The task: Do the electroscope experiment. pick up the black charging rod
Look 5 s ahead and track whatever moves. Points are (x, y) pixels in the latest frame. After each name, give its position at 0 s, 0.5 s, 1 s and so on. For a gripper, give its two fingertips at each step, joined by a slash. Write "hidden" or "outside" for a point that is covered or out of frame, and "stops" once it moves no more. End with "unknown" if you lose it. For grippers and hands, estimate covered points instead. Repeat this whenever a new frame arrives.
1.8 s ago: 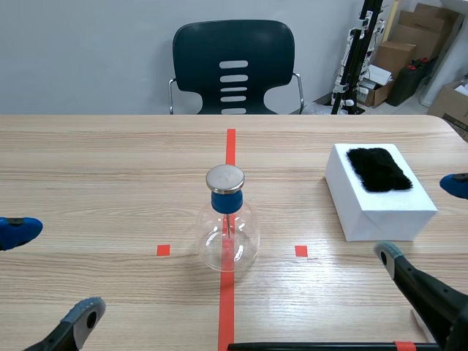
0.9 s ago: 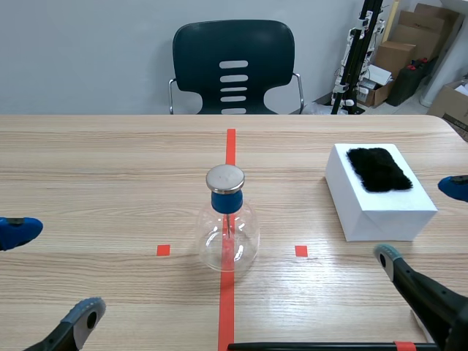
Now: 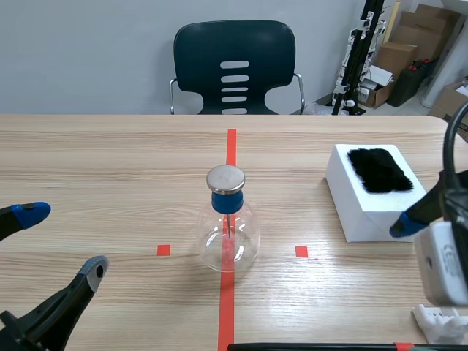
left gripper: (50, 208)/(105, 259) (58, 204)/(111, 243) (60, 199)/(109, 240) (75, 209)/(116, 263) (82, 216)/(116, 282) (86, 221)/(120, 287) (88, 223)/(124, 287) stops
right gripper: (390, 232)/(408, 350) (426, 241)/(459, 350) (424, 249)/(444, 350) (406, 266)/(417, 350) (397, 268)/(411, 350) (394, 279)/(409, 350) (384, 300)/(401, 350) (388, 307)/(403, 350) (396, 314)/(407, 350) (402, 325)/(409, 350) (404, 333)/(408, 350)

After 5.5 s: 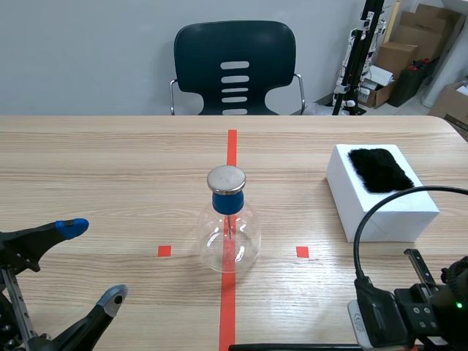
black charging rod: (348, 347) (348, 350) (348, 350) (360, 338) (364, 266) (355, 239) (347, 228) (352, 179) (382, 138) (384, 181) (377, 245)
right gripper: (406, 341)/(408, 350) (407, 345)/(408, 350) (405, 346)/(407, 350) (423, 331)/(425, 341) (432, 259)/(433, 271) (425, 226)/(424, 240) (418, 209)/(415, 226) (425, 163)/(421, 179) (456, 129)/(451, 145) (465, 166)/(462, 183) (467, 220)/(467, 239)

